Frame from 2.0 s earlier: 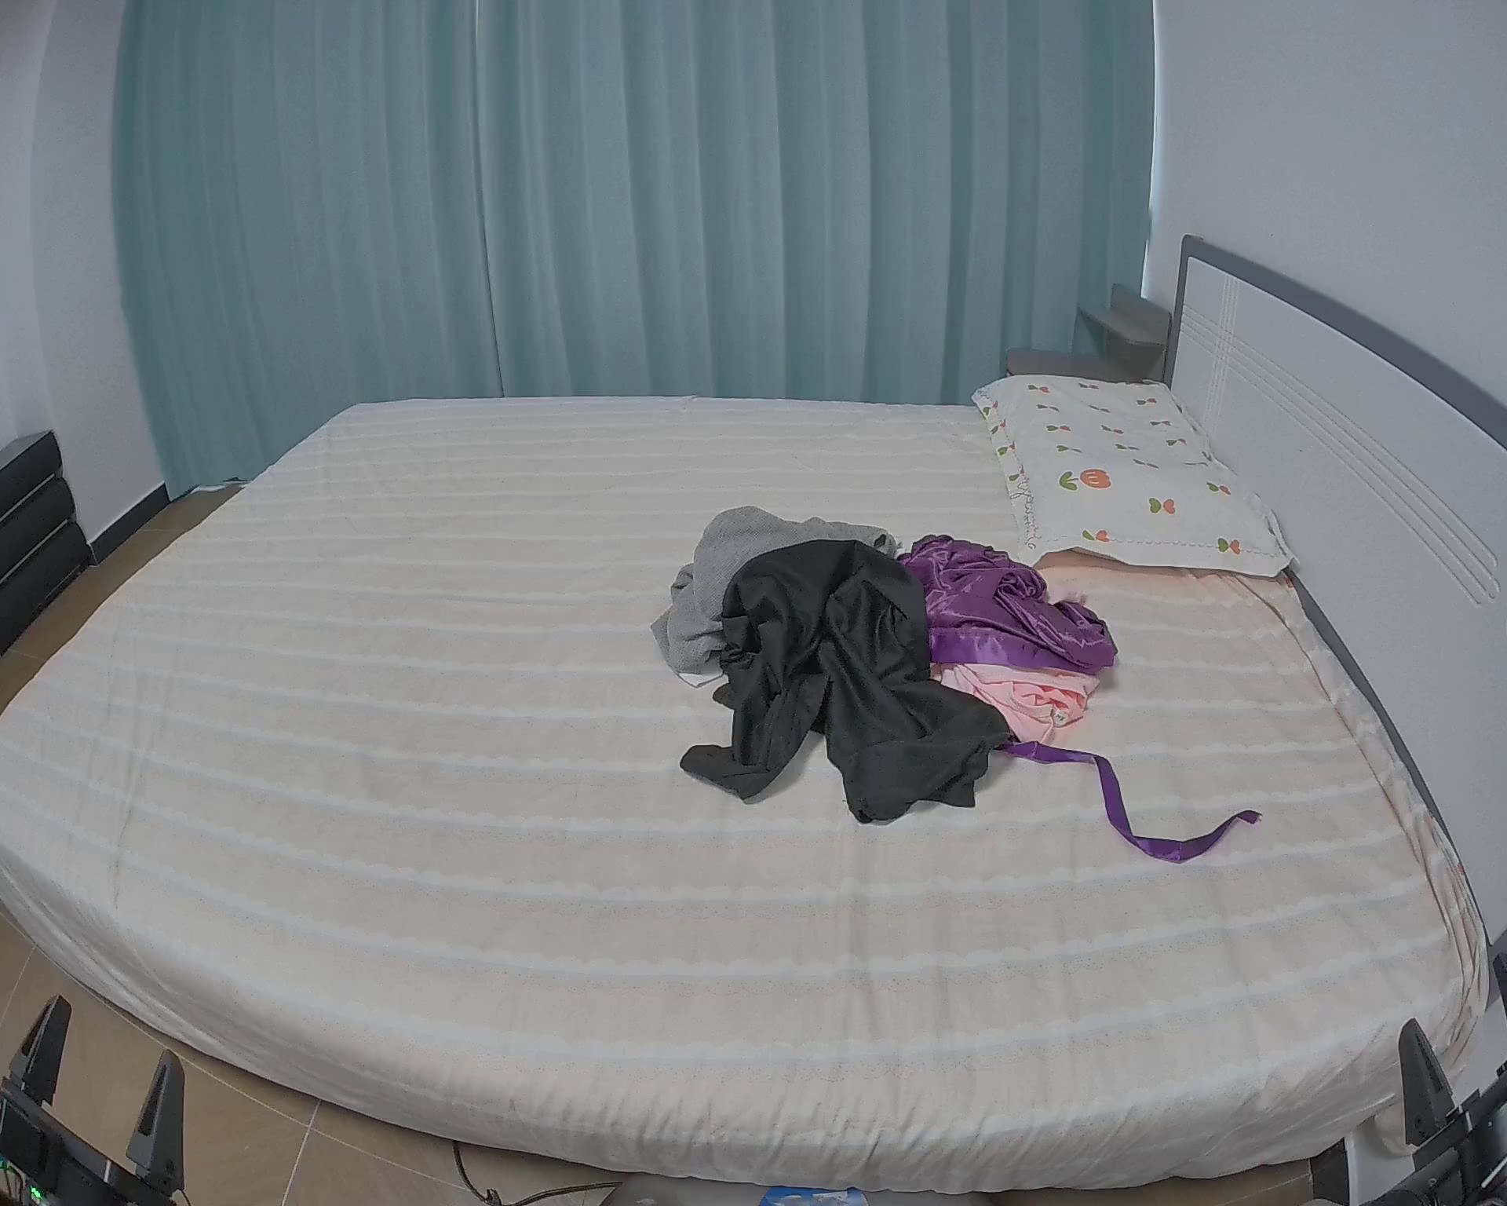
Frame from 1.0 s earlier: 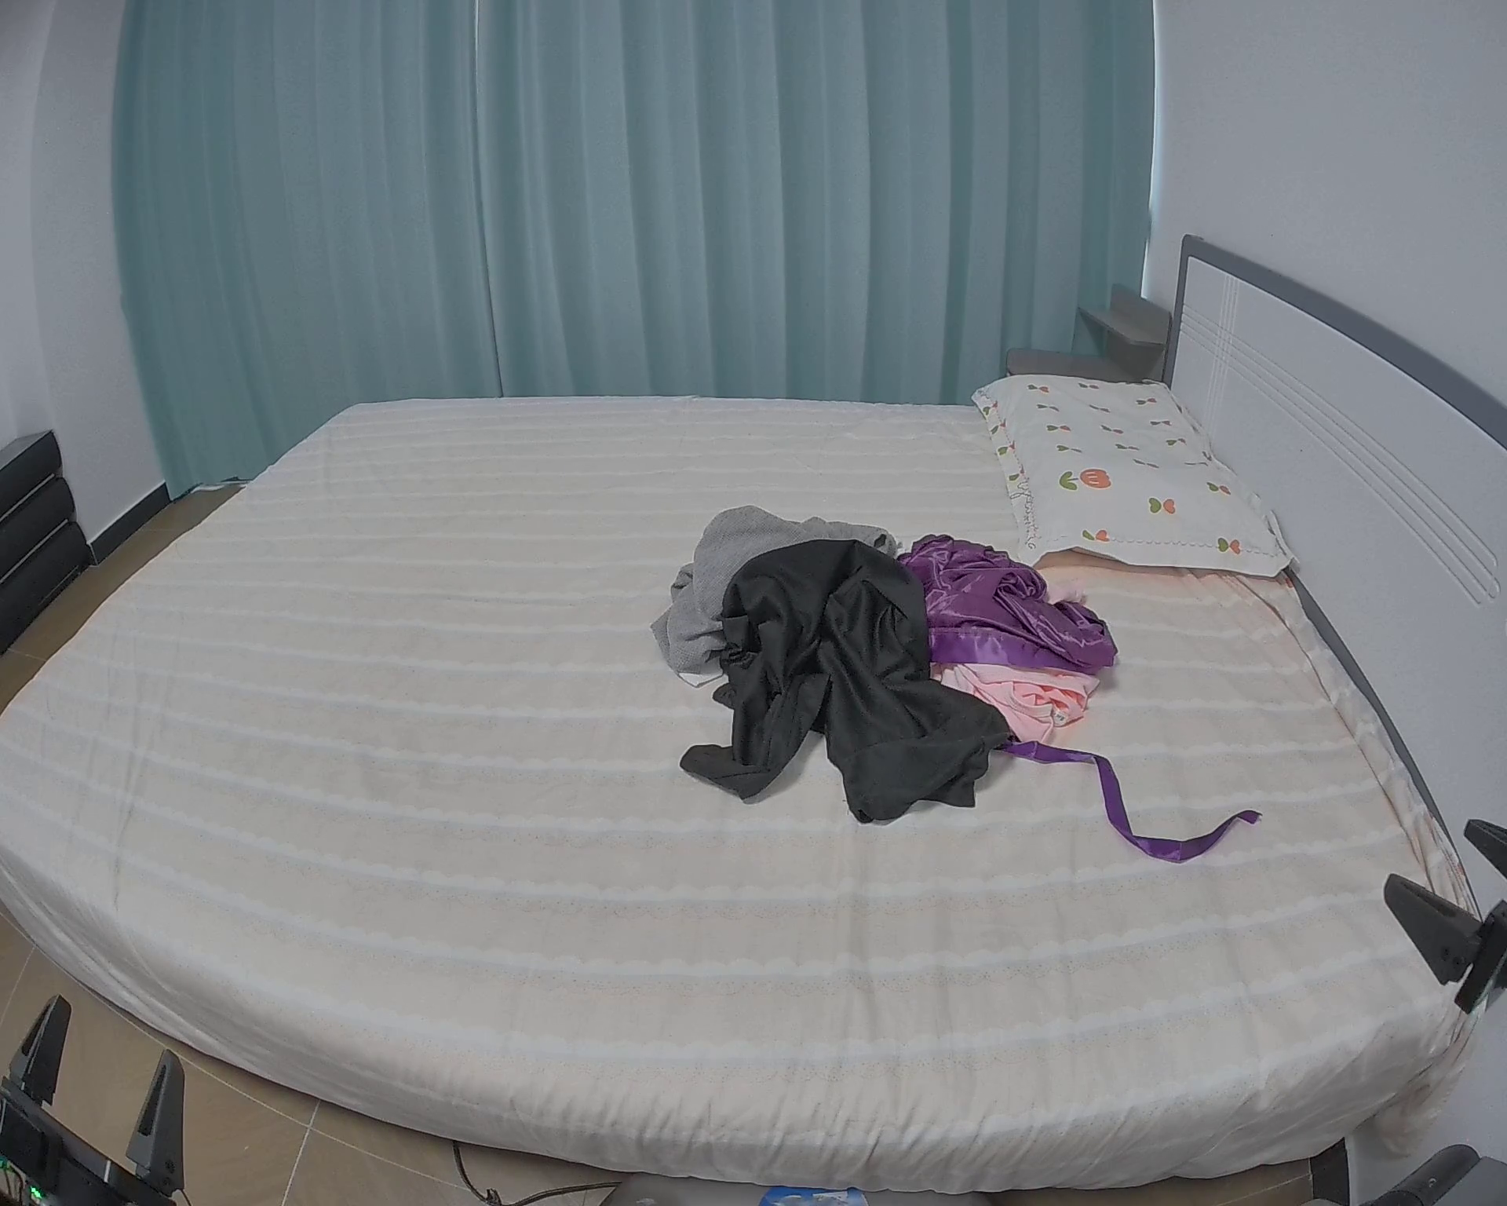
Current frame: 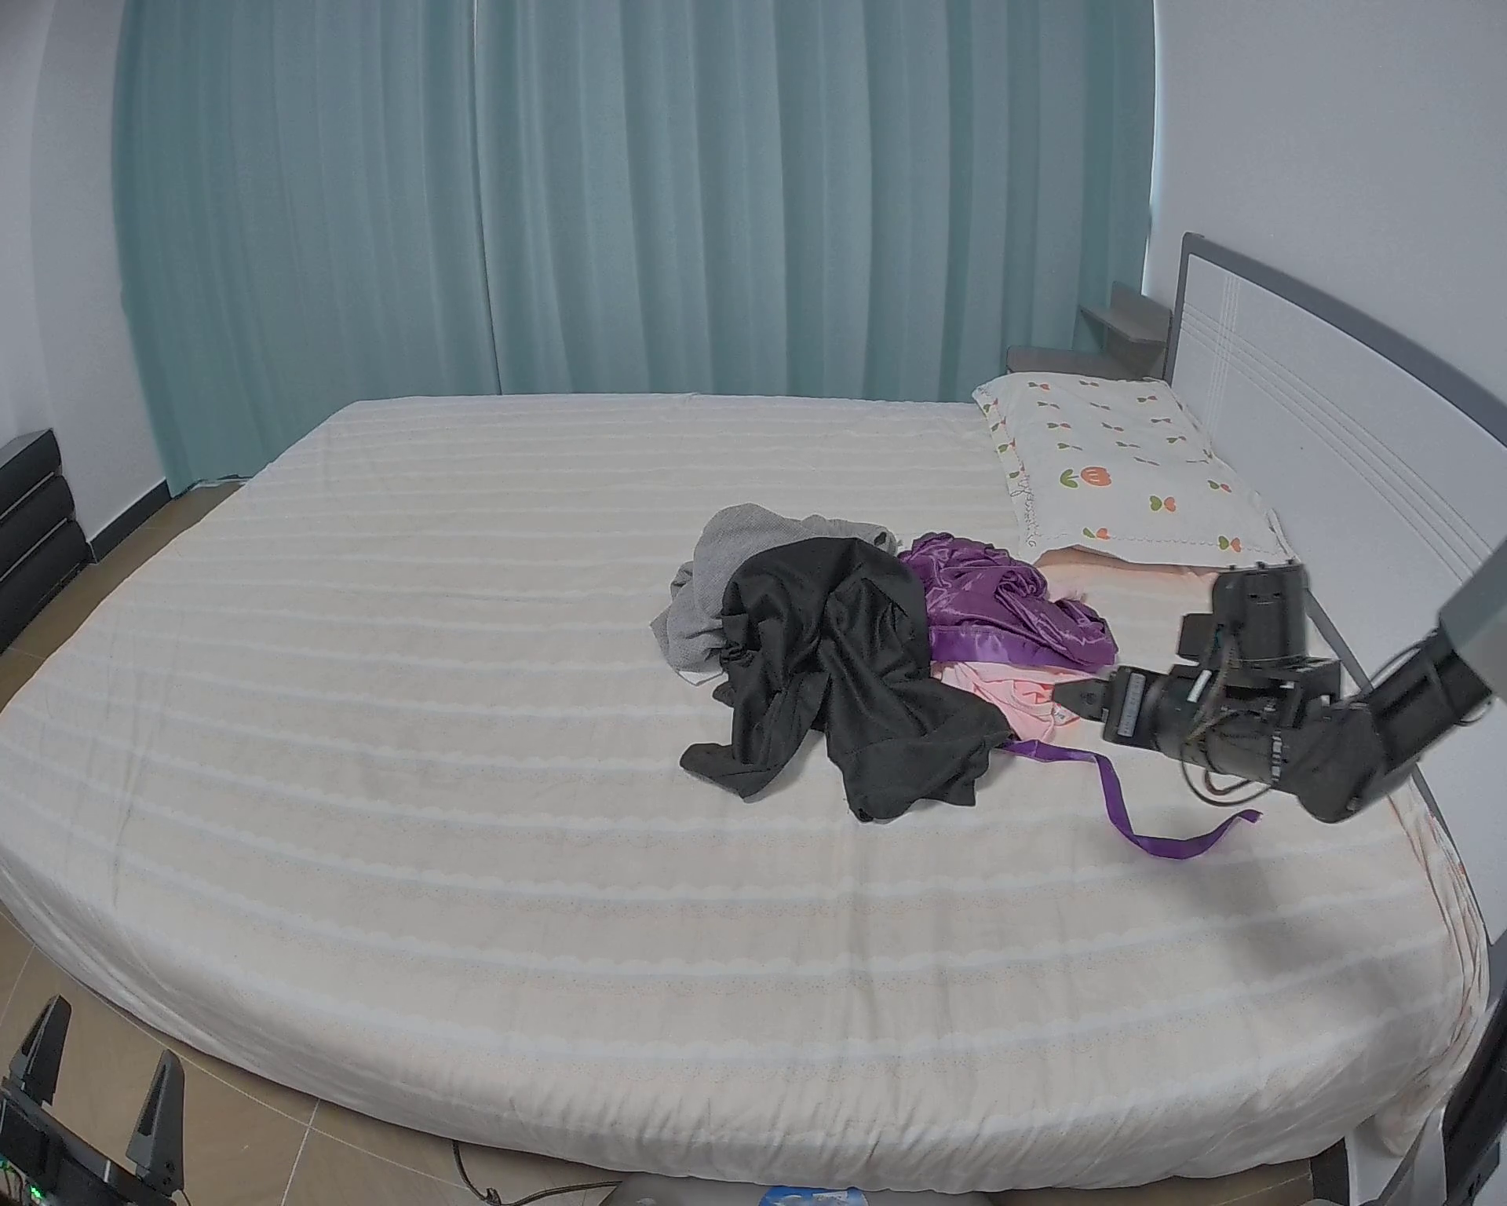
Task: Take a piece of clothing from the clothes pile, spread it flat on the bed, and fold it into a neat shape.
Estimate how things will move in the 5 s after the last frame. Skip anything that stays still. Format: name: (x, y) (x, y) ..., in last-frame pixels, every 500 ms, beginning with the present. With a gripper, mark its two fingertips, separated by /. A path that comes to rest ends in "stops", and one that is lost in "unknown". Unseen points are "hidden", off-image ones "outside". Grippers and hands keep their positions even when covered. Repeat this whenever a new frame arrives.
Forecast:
black T-shirt: (843, 674) (843, 674) (843, 674) (840, 680) (836, 690) (882, 724) (915, 748) (921, 756) (913, 763) stops
robot's left gripper: (68, 1003)/(173, 1056) (68, 1003)/(173, 1056) (68, 1003)/(173, 1056) (69, 1003)/(173, 1056) (68, 1003)/(173, 1056) (68, 1002)/(174, 1057) (69, 1003)/(174, 1057) (66, 1003)/(166, 1051) (2, 940)/(82, 982) (95, 892)/(200, 952) (318, 933)/(431, 994)
robot's right gripper: (1059, 697)/(1150, 716) (929, 742)/(1012, 771) (943, 770)/(967, 780) (951, 762)/(955, 765) (954, 737)/(957, 741) (1005, 640)/(1007, 644) (1049, 636)/(1050, 640) (1059, 632)/(1060, 636) (1047, 642)/(1048, 646) (1031, 658)/(1033, 661) (1032, 621)/(1033, 624)

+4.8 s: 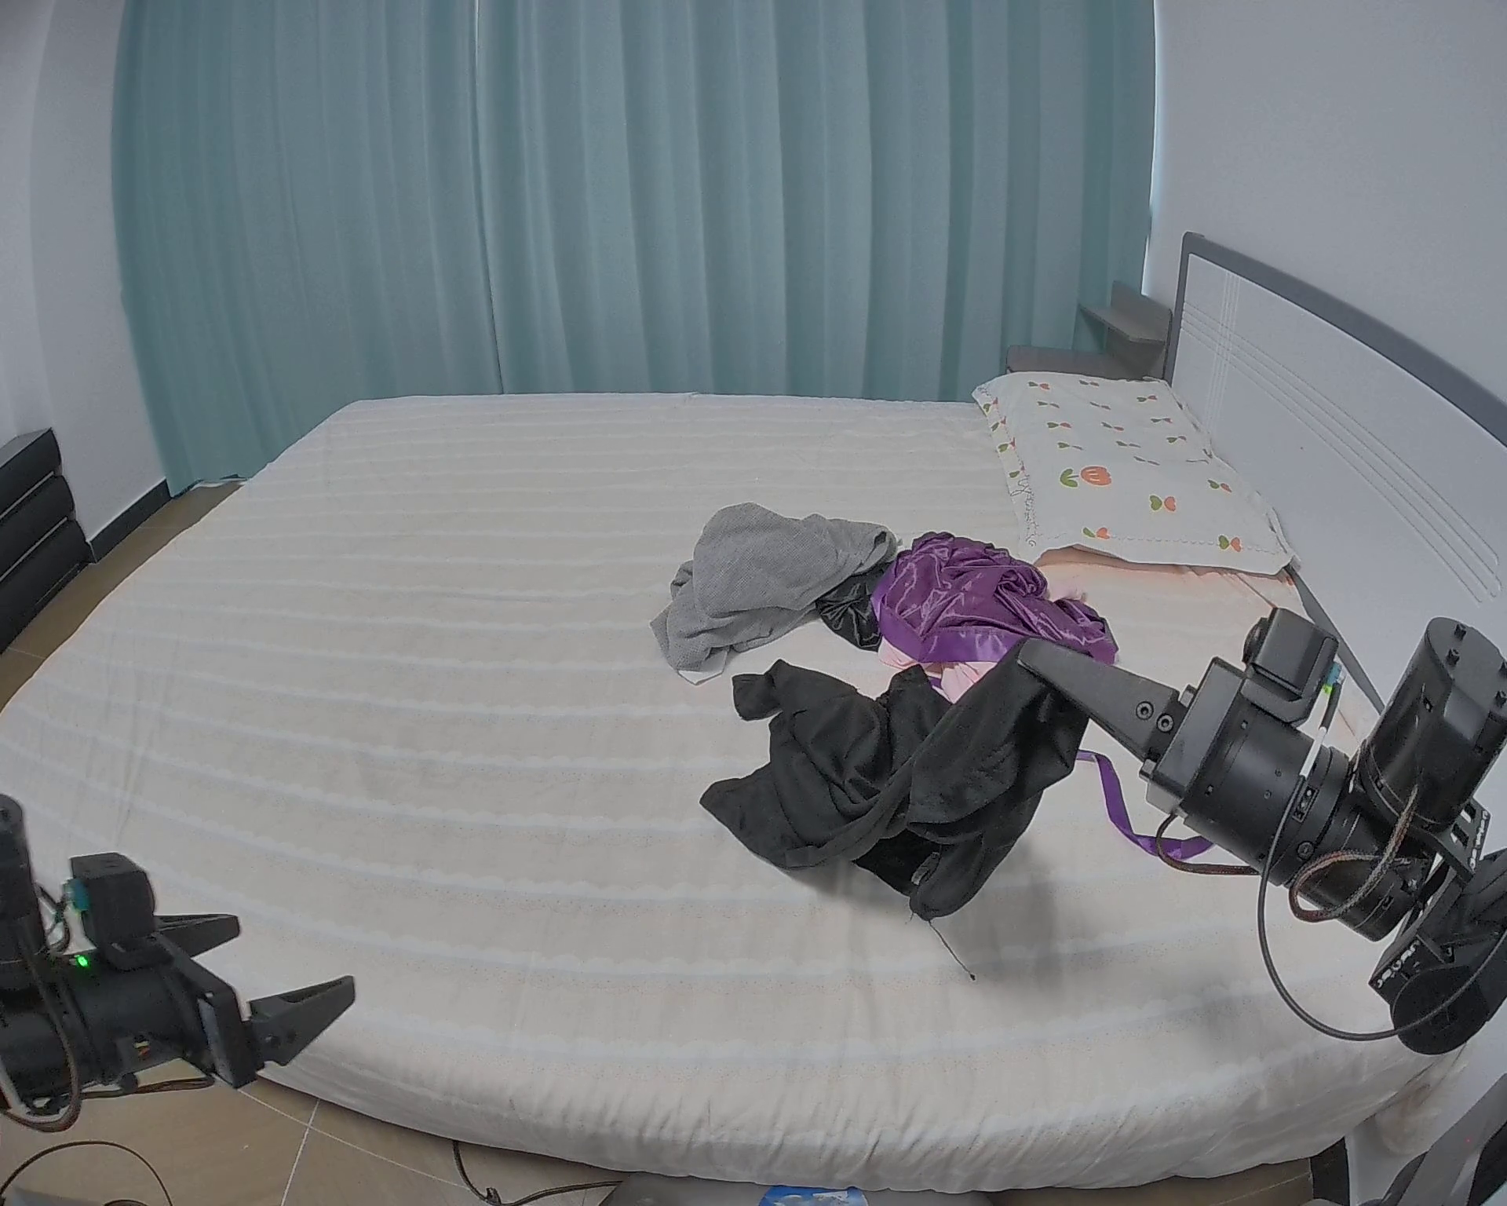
black T-shirt: (900, 773) (914, 743) (928, 714) (933, 713) (938, 712) (936, 697) (897, 697) (832, 769) (813, 816) (801, 803) (798, 798)
robot's left gripper: (235, 926)/(346, 987) (449, 909)/(563, 961) (633, 862)/(741, 896) (705, 805)/(807, 827) (772, 807)/(779, 807) (695, 798)/(702, 798) (531, 615)/(539, 612) (495, 752)/(501, 748) (495, 837)/(501, 832) (491, 848)/(498, 844) (483, 830)/(489, 825)
robot's right gripper: (1030, 654)/(1032, 657) (1033, 574)/(1035, 578) (1038, 531)/(1041, 534) (1034, 522)/(1037, 526) (1045, 517)/(1047, 521) (1073, 537)/(1076, 540) (1088, 382)/(1092, 385) (1028, 601)/(1031, 604) (1000, 691)/(1004, 693) stops

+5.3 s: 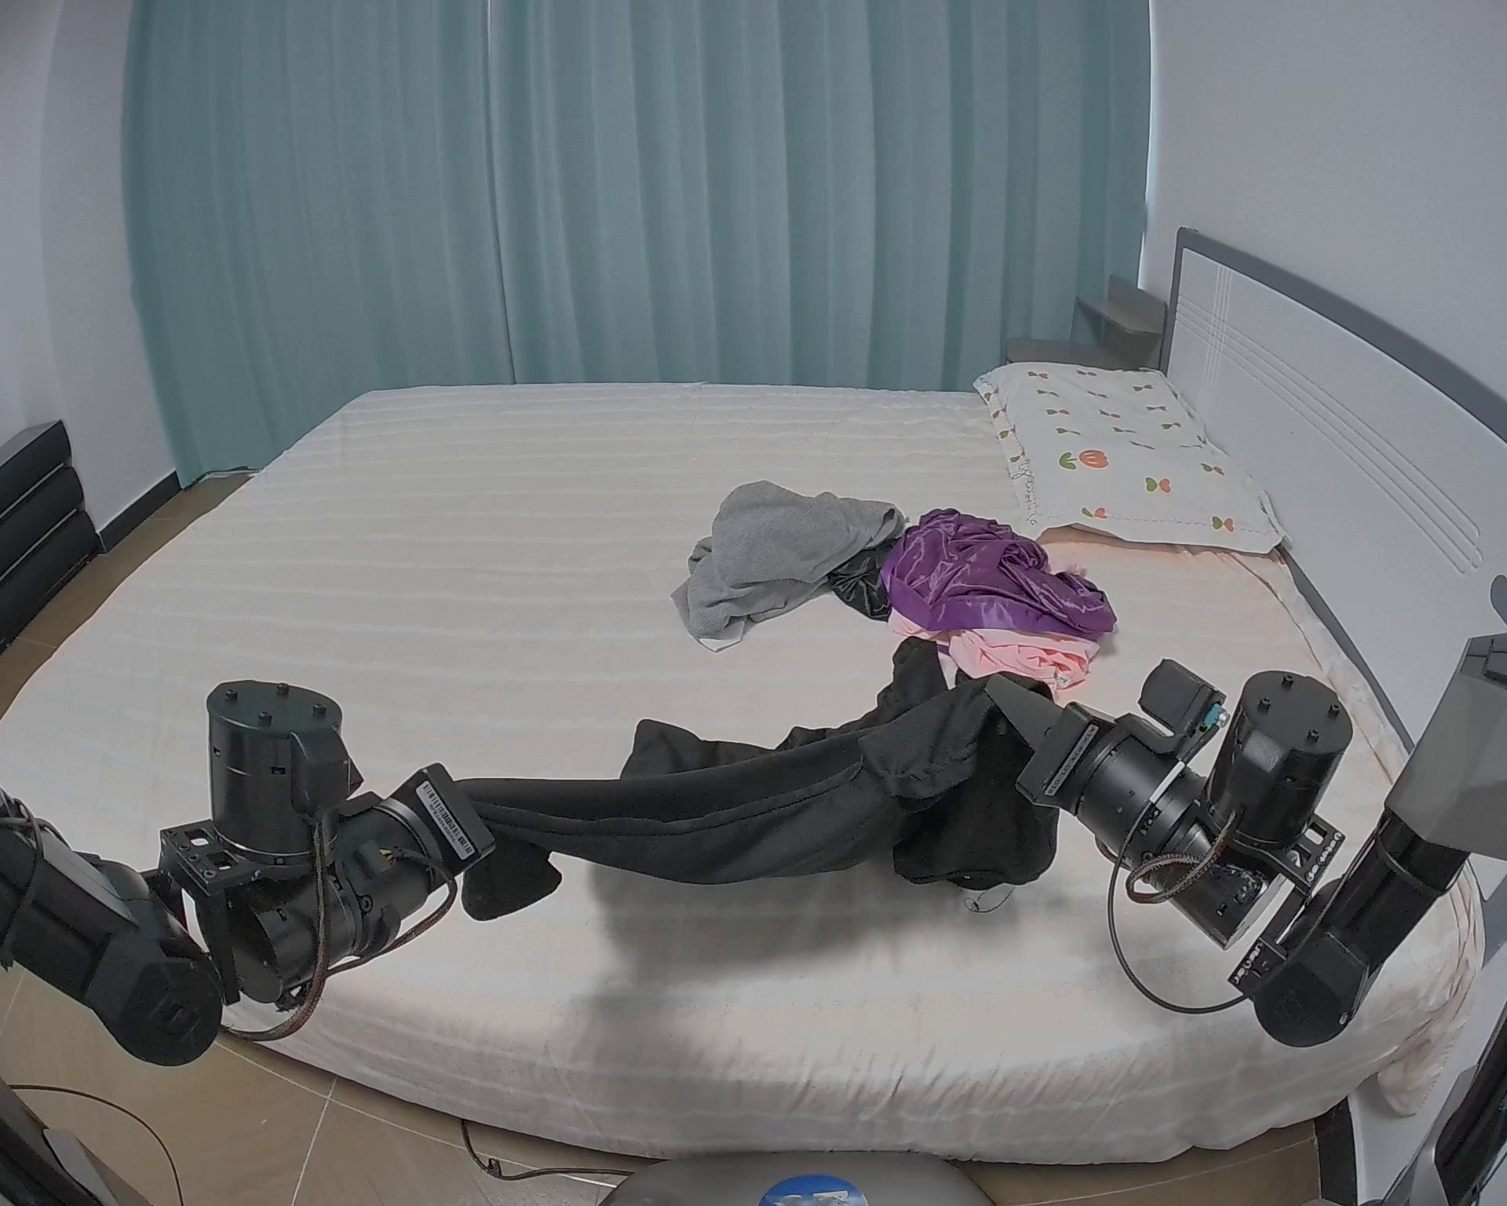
black T-shirt: (798, 798) (824, 796) (834, 796) (838, 799) (838, 803) (838, 791) (838, 780) (838, 768) (832, 716) (812, 714) (811, 771)
robot's left gripper: (475, 814)/(481, 809) (477, 809)/(483, 804) (476, 806)/(482, 801) (476, 803)/(482, 799) (472, 797)/(478, 792) (475, 795)/(481, 790) (476, 794)/(482, 789) (459, 752)/(465, 747) (407, 653)/(413, 646) (456, 547)/(462, 540) (543, 568)/(548, 563)
robot's right gripper: (997, 687)/(1002, 689) (1019, 669)/(1023, 671) (1030, 660)/(1034, 662) (1045, 642)/(1050, 645) (1047, 644)/(1052, 646) (1047, 646)/(1052, 649) (1050, 644)/(1055, 646) (1086, 586)/(1090, 588) (1188, 379)/(1192, 384) (1110, 351)/(1115, 355) (1042, 423)/(1047, 425)

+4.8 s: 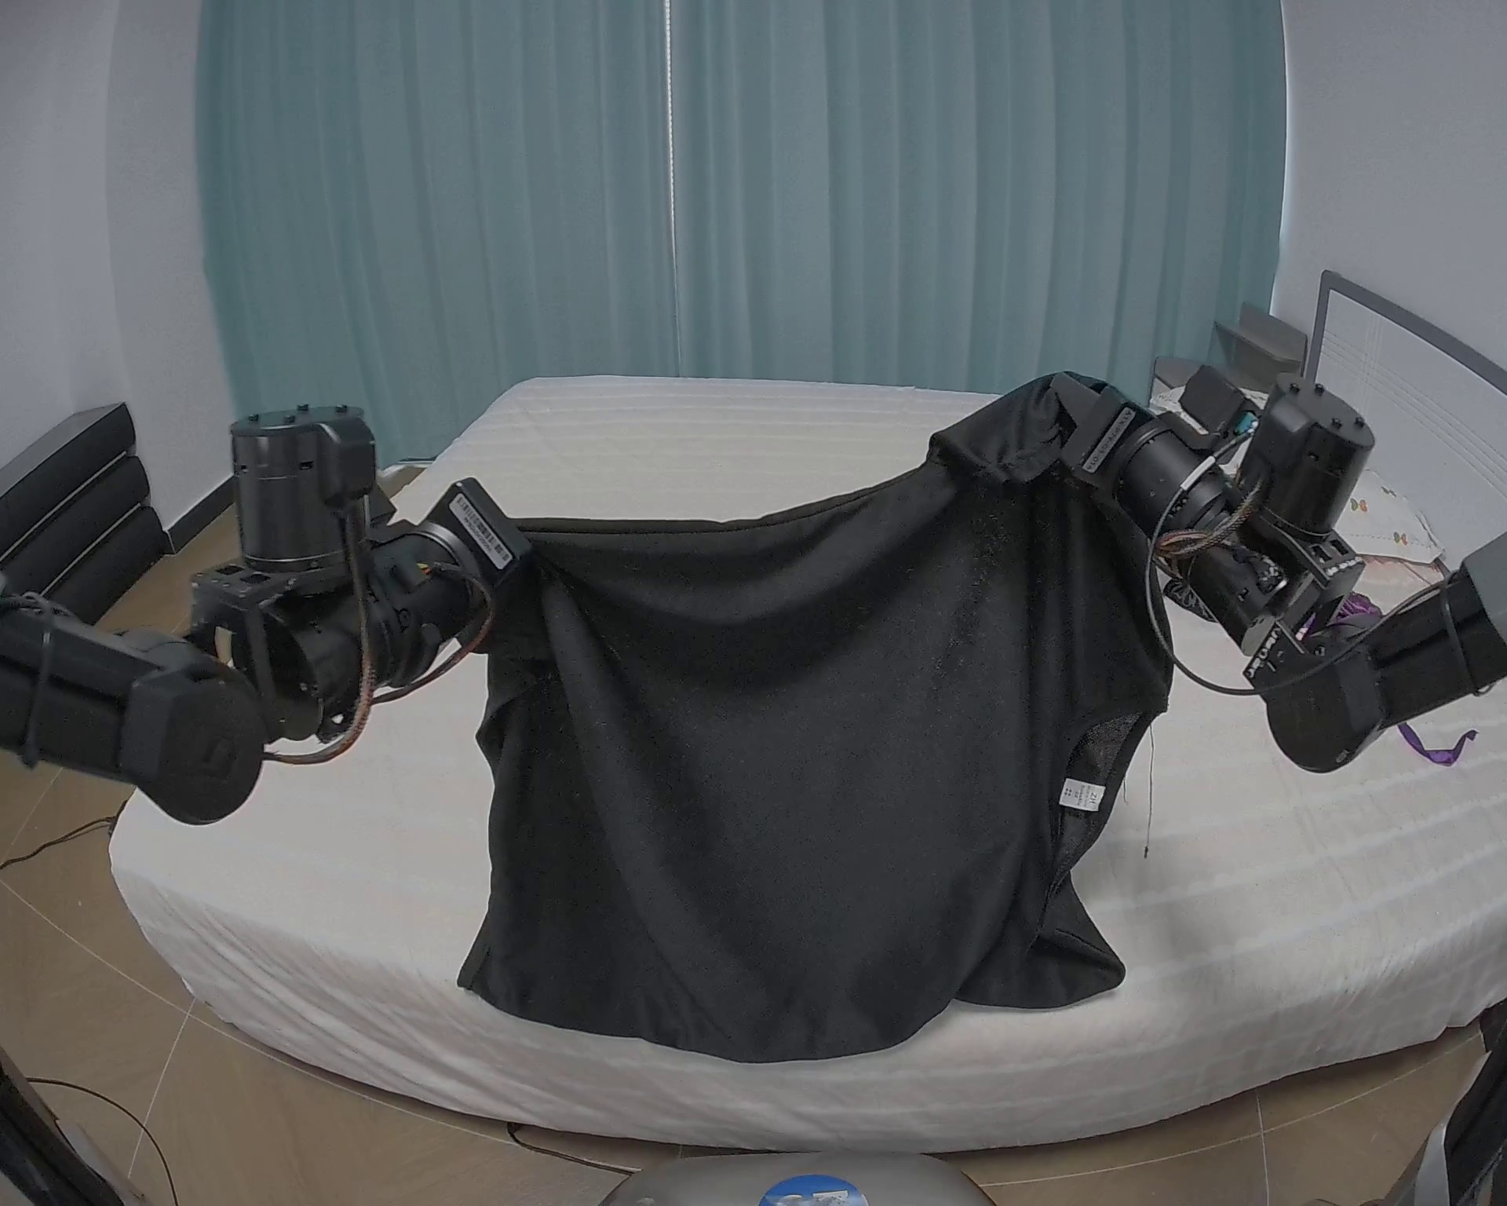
black T-shirt: (812, 742) (808, 815) (803, 889) (801, 936) (801, 943) (801, 947) (800, 954) (796, 963) (795, 962) (793, 953) (791, 947)
robot's left gripper: (512, 548)/(517, 542) (570, 615)/(576, 610) (583, 695)/(605, 680) (522, 778)/(607, 720) (452, 866)/(528, 798) (447, 912)/(511, 830) (452, 922)/(513, 836) (453, 923)/(515, 838) (454, 932)/(515, 848) stops
robot's right gripper: (1062, 390)/(1068, 393) (1016, 510)/(1021, 513) (985, 652)/(1006, 658) (987, 673)/(1064, 713) (994, 714)/(1055, 780) (991, 743)/(1047, 813) (979, 758)/(1037, 826) (963, 777)/(1024, 842) (927, 772)/(997, 827) (933, 624)/(994, 682) (980, 654)/(1035, 713)

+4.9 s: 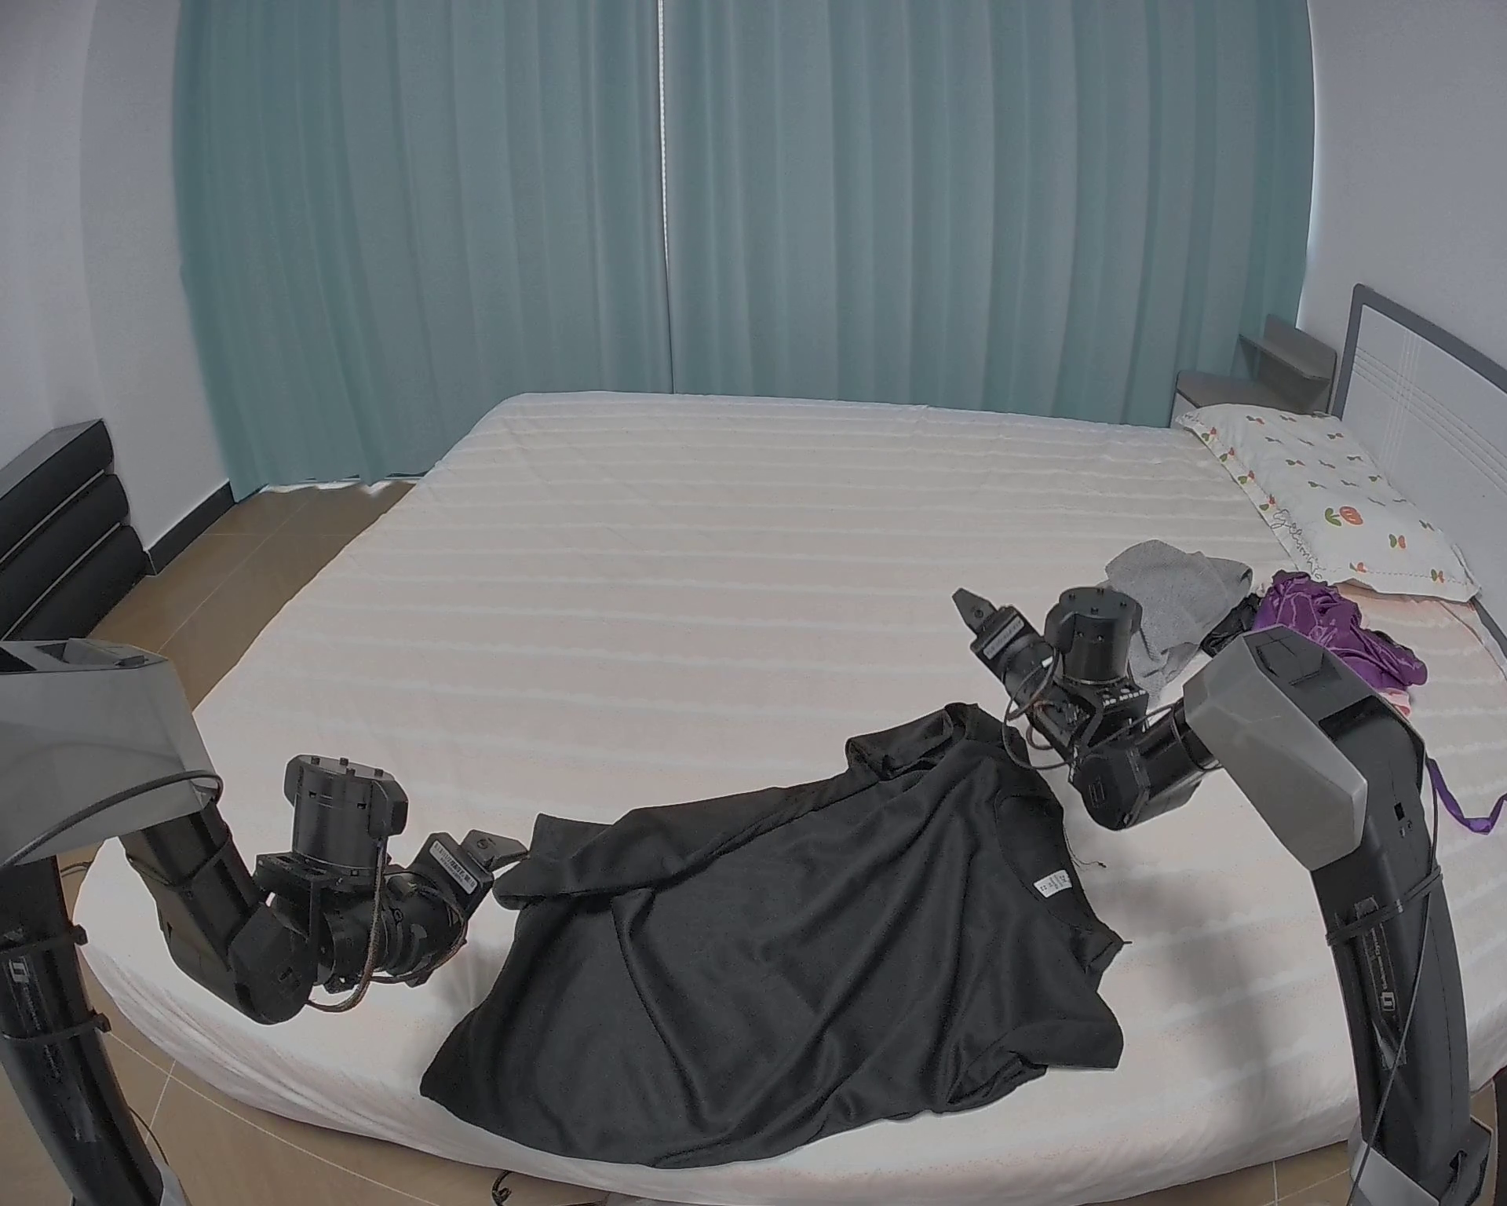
black T-shirt: (791, 947) (791, 947) (791, 947) (791, 947) (791, 947) (774, 938) (761, 929) (761, 915) (761, 900) stops
robot's left gripper: (462, 938)/(521, 854) (473, 913)/(532, 832) (489, 797)/(549, 726) (513, 818)/(588, 773) (551, 808)/(564, 801) (498, 737)/(501, 734) (467, 714)/(471, 710) (440, 719)/(443, 715) (431, 718)/(434, 714) (439, 692)/(442, 689) (452, 720)/(460, 712)
robot's right gripper: (968, 601)/(1022, 661) (1006, 698)/(1057, 758) (1000, 703)/(1050, 765) (997, 707)/(1047, 768) (997, 706)/(1047, 768) (998, 706)/(1047, 767) (999, 700)/(1050, 760) (994, 720)/(1049, 772) (1040, 747)/(1043, 750) (1118, 738)/(1121, 742) (1093, 748)/(1101, 756)

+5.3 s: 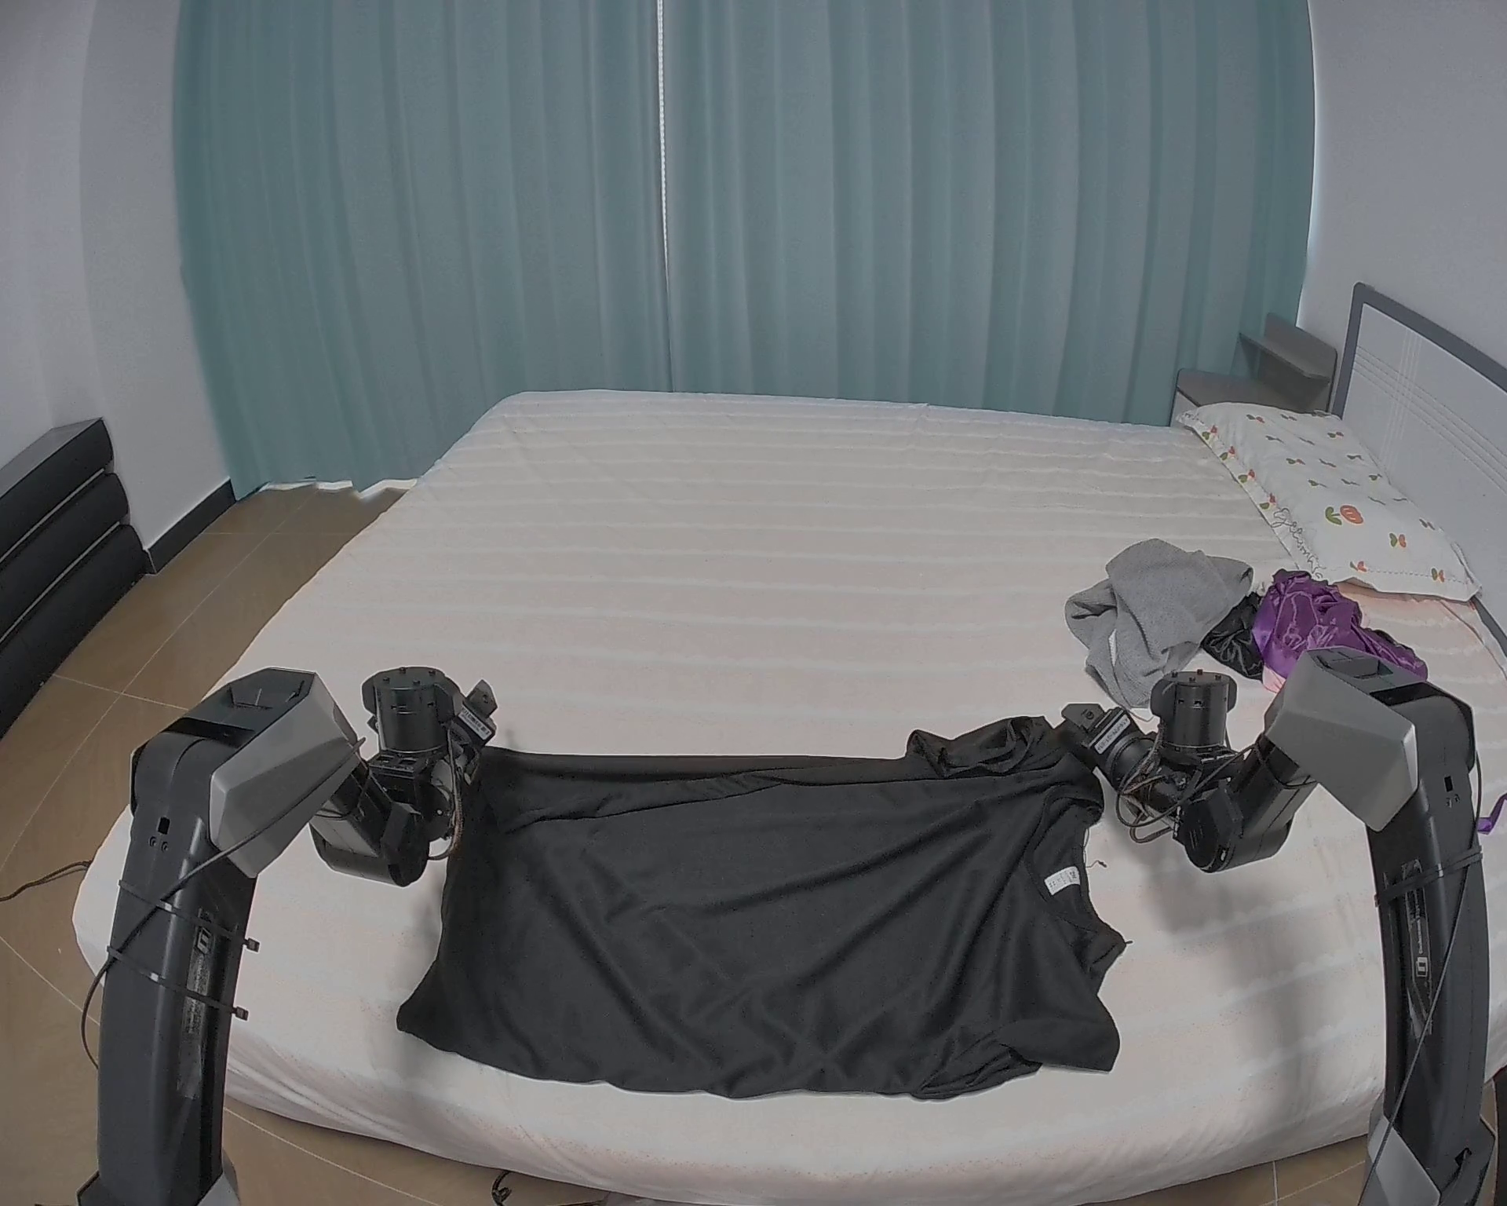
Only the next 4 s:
black T-shirt: (761, 909) (761, 909) (761, 909) (761, 906) (759, 901) (756, 894) (756, 891) (759, 875) (763, 879)
robot's left gripper: (424, 751)/(482, 691) (479, 782)/(541, 719) (493, 812)/(566, 760) (512, 785)/(523, 777) (488, 712)/(493, 708) (481, 666)/(485, 663) (483, 669)/(487, 665) (483, 661)/(487, 658) (465, 692)/(506, 661)
robot's right gripper: (1071, 715)/(1117, 777) (1068, 707)/(1109, 774) (1065, 708)/(1107, 774) (1068, 701)/(1111, 767) (1047, 691)/(1102, 753) (964, 679)/(1033, 734) (964, 738)/(998, 758) (998, 651)/(1002, 654) (963, 639)/(1025, 677)

